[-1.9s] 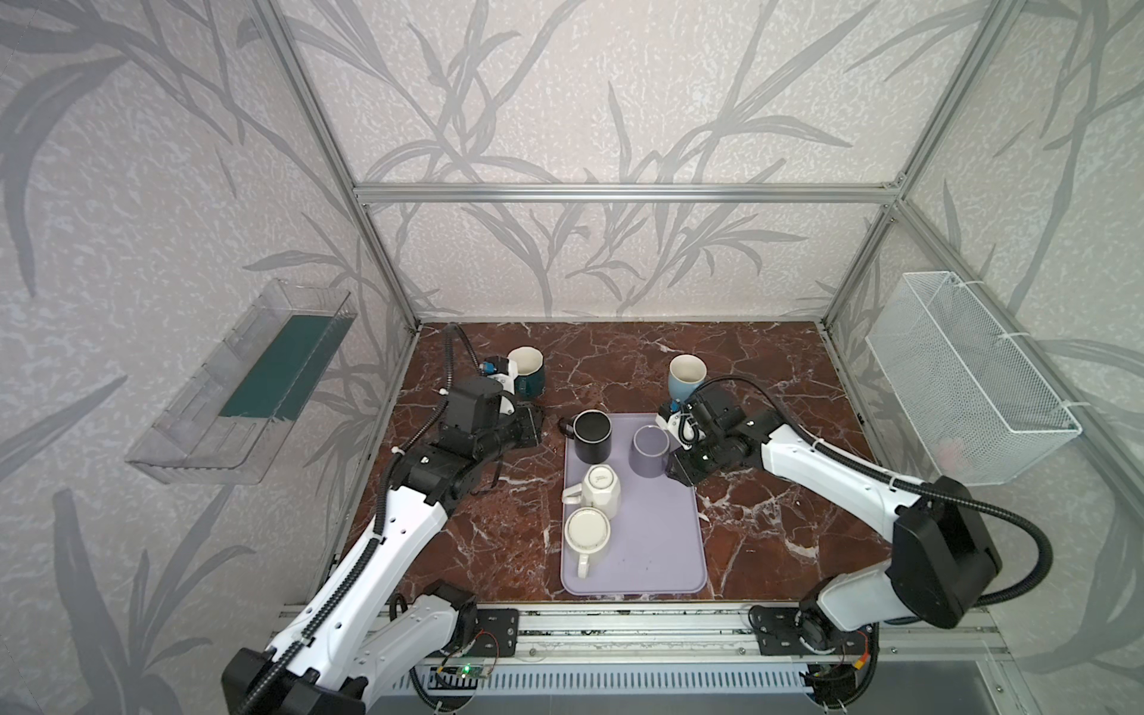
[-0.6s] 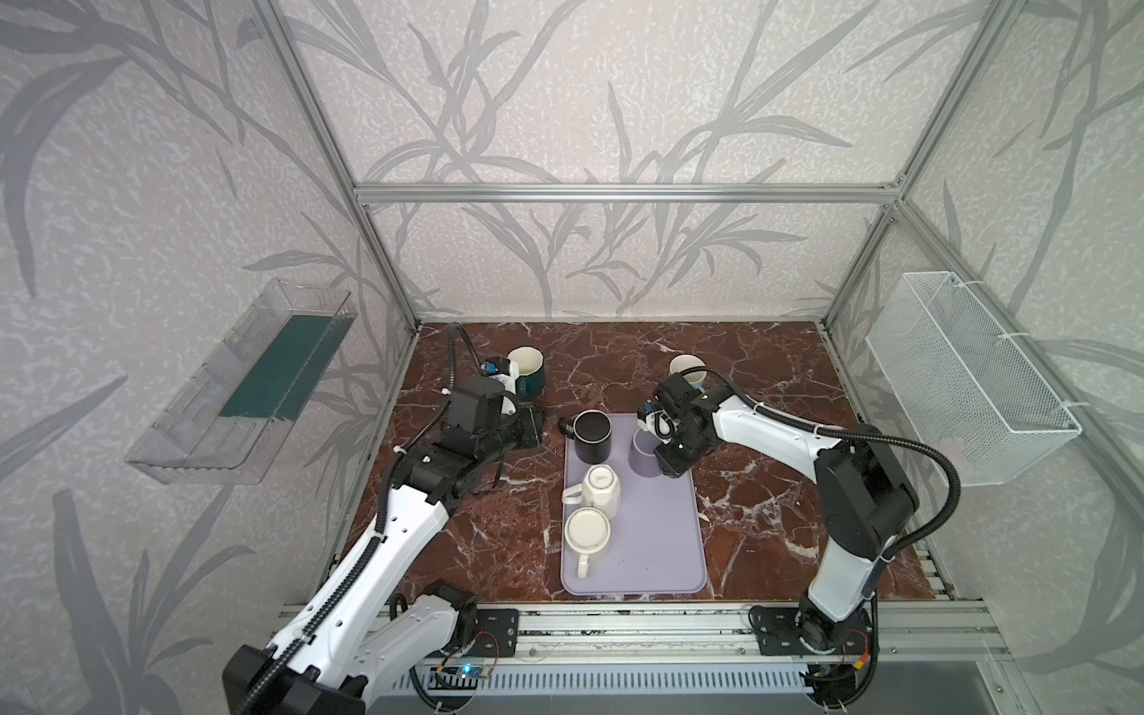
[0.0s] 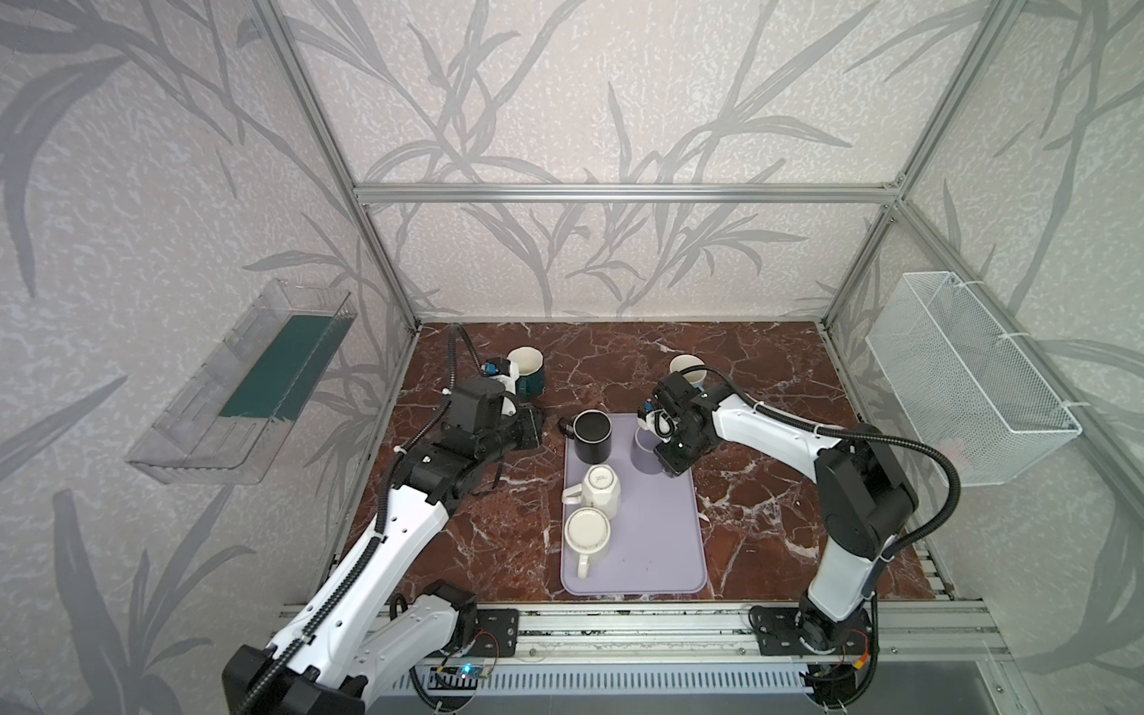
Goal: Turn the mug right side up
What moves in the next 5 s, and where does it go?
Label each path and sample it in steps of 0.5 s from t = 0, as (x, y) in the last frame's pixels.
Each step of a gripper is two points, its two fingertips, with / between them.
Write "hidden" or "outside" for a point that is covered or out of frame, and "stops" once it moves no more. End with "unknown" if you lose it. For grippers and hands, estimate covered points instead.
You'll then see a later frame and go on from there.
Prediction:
lavender mug: (651, 449) (654, 438) (657, 420) (654, 407) (654, 391) (659, 379) (664, 376) (669, 376) stops
robot's left gripper: (536, 413)/(547, 412) (539, 414)/(550, 413) (551, 415)/(562, 415) (599, 424)/(609, 426) (625, 428)/(635, 434) (641, 438)/(650, 449) (655, 422)/(663, 431) (667, 404)/(672, 411) (664, 395)/(669, 400) stops
robot's right gripper: (665, 468)/(669, 465) (665, 458)/(669, 456) (669, 433)/(673, 433) (659, 424)/(662, 425) (659, 407)/(660, 409) (662, 395)/(663, 398) (668, 394)/(670, 397) stops

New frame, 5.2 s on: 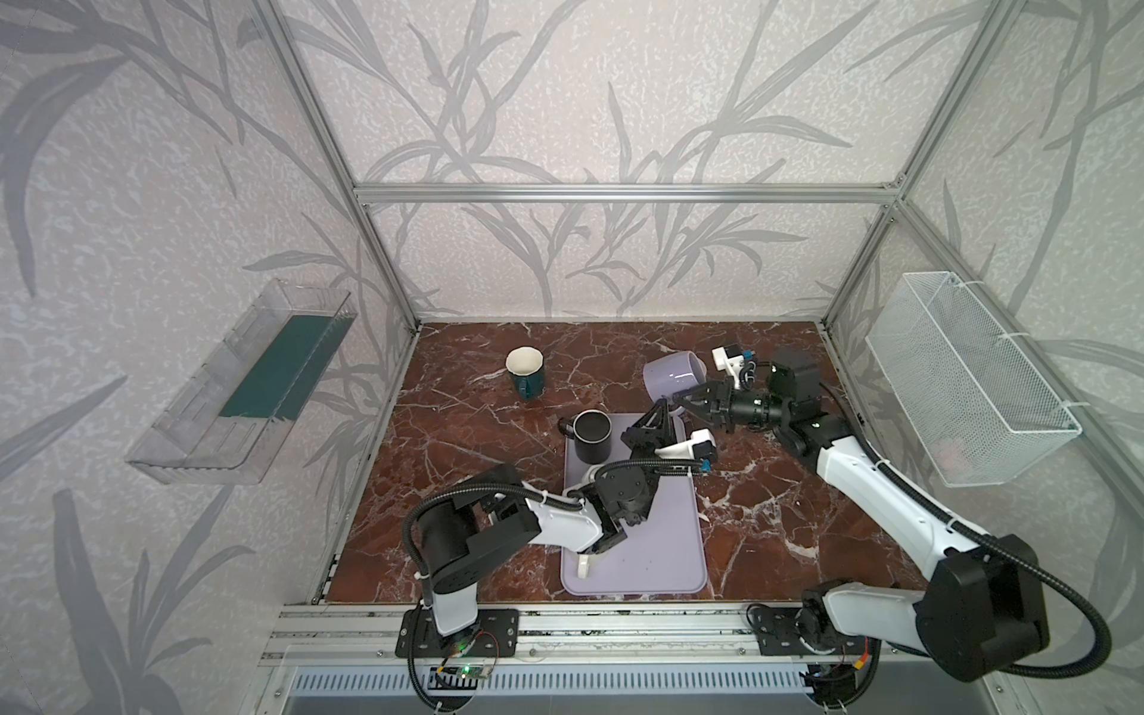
lavender mug: (674, 377) (673, 381) (671, 383) (668, 386) (654, 396) (652, 411) (653, 428) (657, 442) (662, 449) (666, 455) (663, 458)
robot's left gripper: (668, 401)/(672, 405) (676, 408)/(680, 413) (672, 406)/(675, 410) (670, 406)/(672, 409) (656, 417)/(658, 420) (653, 426)/(656, 430) (643, 424)/(646, 429) (652, 426)/(654, 431) (651, 424)/(653, 429) (657, 432)/(658, 438) (653, 435)/(654, 440)
robot's right gripper: (673, 399)/(674, 402) (672, 404)/(673, 407) (672, 405)/(673, 408) (671, 405)/(672, 408) (670, 414)/(673, 418) (680, 406)/(682, 410) (692, 407)/(696, 410) (694, 419)/(697, 417) (674, 434)/(677, 421) (666, 424)/(667, 408) (663, 439)/(663, 426)

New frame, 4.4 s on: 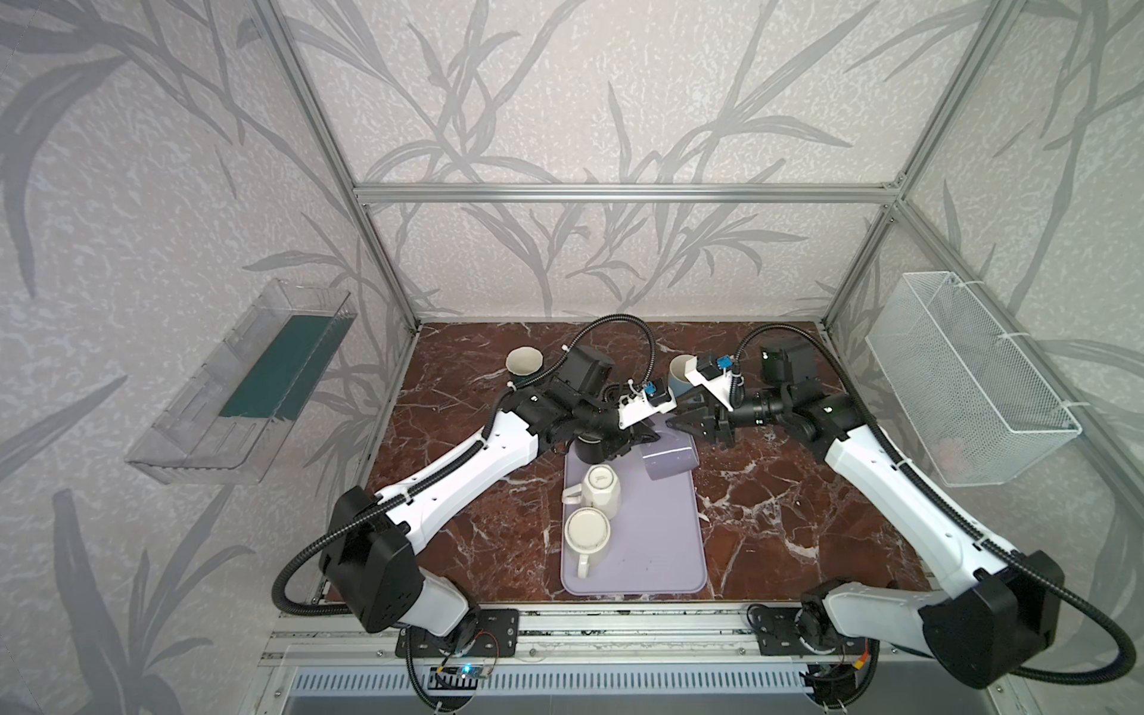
robot's left gripper: (657, 431)/(658, 436) (655, 434)/(655, 439) (652, 435)/(653, 441) (651, 437)/(652, 442) (647, 439)/(648, 444) (650, 439)/(651, 444) (649, 437)/(650, 442) (648, 438)/(649, 443) (653, 416)/(656, 429) (628, 396)/(638, 410) (612, 371)/(629, 372)
robot's right gripper: (667, 424)/(669, 407) (664, 437)/(664, 423) (660, 444)/(661, 433) (657, 444)/(657, 436) (655, 446)/(655, 436) (650, 445)/(651, 434) (649, 447)/(649, 439) (650, 448)/(650, 443) (651, 456)/(652, 452) (653, 446)/(655, 442) (657, 432)/(660, 429)

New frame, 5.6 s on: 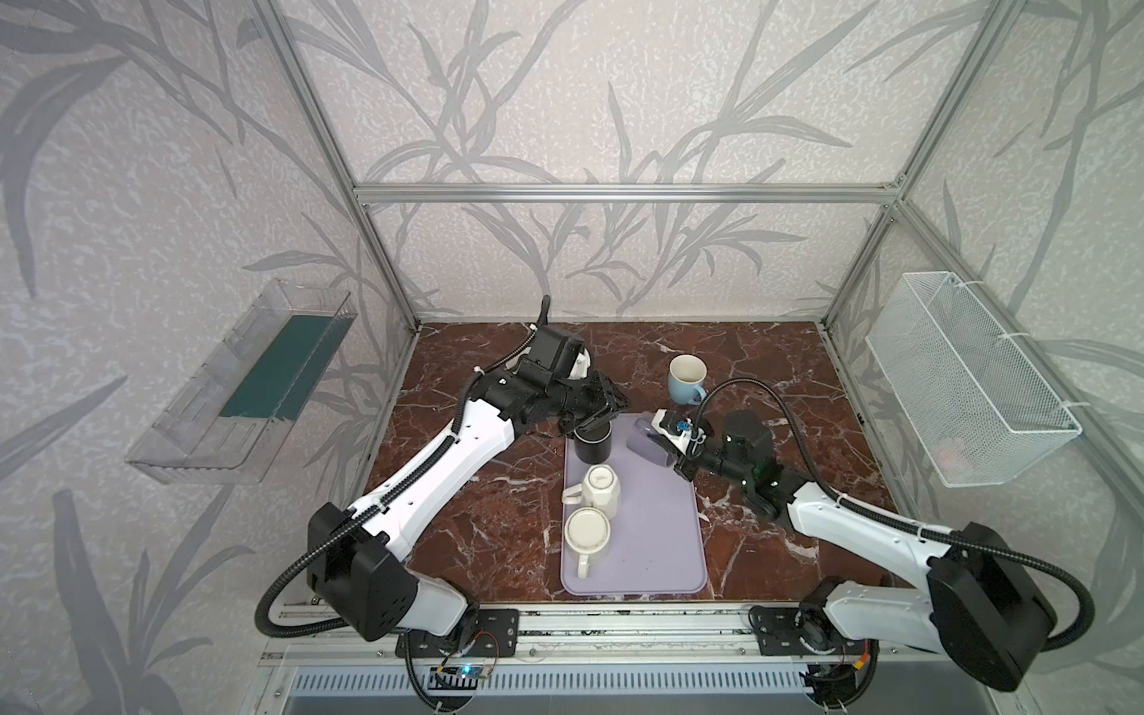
lavender mug: (654, 440) (656, 427) (658, 424) (661, 421) (662, 416) (664, 411) (665, 406) (656, 410) (632, 385) (608, 361) (584, 363)
robot's left gripper: (618, 413)/(632, 404) (627, 440)/(639, 428) (635, 431)/(645, 418) (638, 427)/(648, 414) (644, 424)/(650, 416) (647, 420)/(650, 415) (648, 410)/(651, 407) (641, 410)/(645, 407) (626, 383)/(631, 382) (604, 361)/(609, 361) (578, 376)/(583, 376)
robot's right gripper: (649, 436)/(652, 430) (644, 433)/(647, 428) (647, 430)/(650, 425) (648, 429)/(650, 424) (647, 431)/(650, 426) (646, 431)/(649, 426) (645, 425)/(650, 418) (653, 422)/(662, 410) (701, 412)/(713, 403) (716, 422)/(728, 413) (722, 424)/(734, 417)

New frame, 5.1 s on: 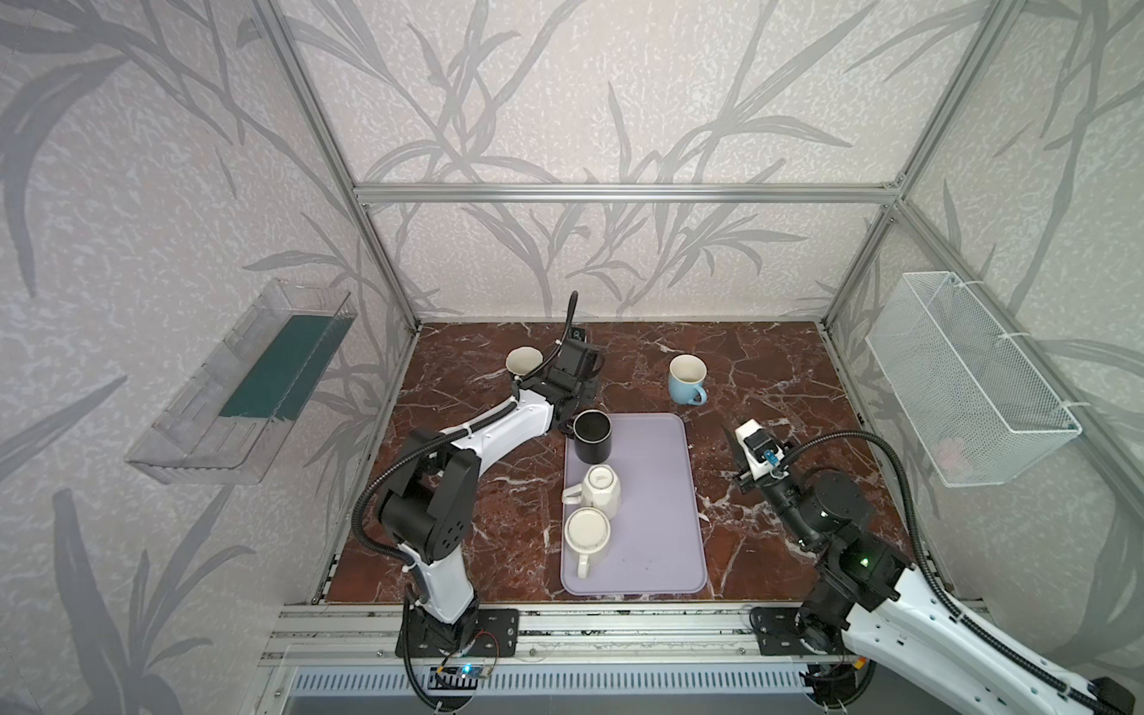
robot's left gripper: (574, 376)/(579, 377) (565, 375)/(569, 375) (566, 377)/(571, 377) (567, 382)/(571, 383) (566, 385)/(571, 385) (564, 381)/(574, 382) (558, 362)/(571, 362) (541, 371)/(556, 371) (547, 426)/(560, 425) (544, 427)/(558, 424) (557, 425)/(569, 416)
robot's right gripper: (723, 424)/(735, 417) (725, 427)/(737, 420) (725, 428)/(736, 421) (726, 428)/(737, 421) (726, 428)/(737, 420) (726, 428)/(738, 420) (717, 432)/(730, 423) (675, 447)/(686, 435) (639, 450)/(652, 436) (620, 451)/(634, 440) (627, 456)/(642, 444)

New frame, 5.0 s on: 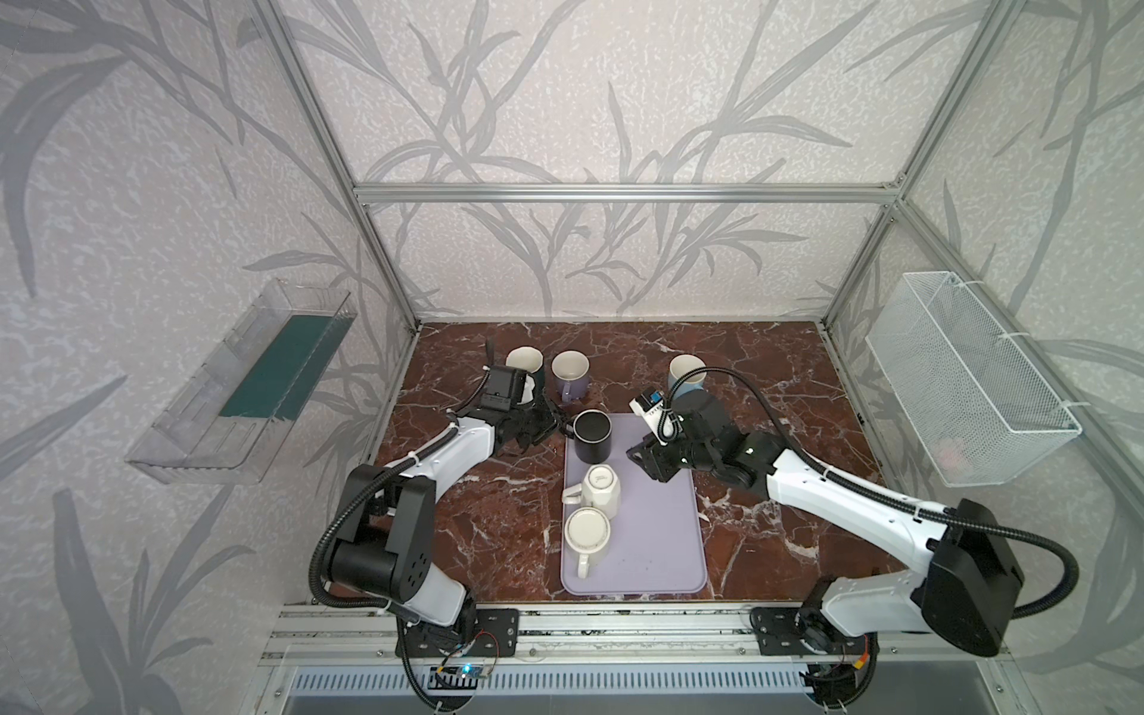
robot's left gripper: (557, 425)/(569, 416) (557, 427)/(569, 416) (569, 424)/(578, 416) (569, 437)/(579, 431) (551, 404)/(570, 401) (552, 423)/(573, 415) (558, 424)/(576, 409) (572, 427)/(586, 413) (585, 421)/(594, 414) stops
robot's right gripper: (627, 456)/(642, 444) (632, 459)/(647, 447) (635, 461)/(650, 448) (641, 460)/(656, 448) (645, 464)/(660, 451) (653, 465)/(669, 451) (658, 470)/(674, 456) (664, 473)/(679, 459) (668, 471)/(684, 458) (673, 472)/(689, 458) (678, 472)/(694, 459)

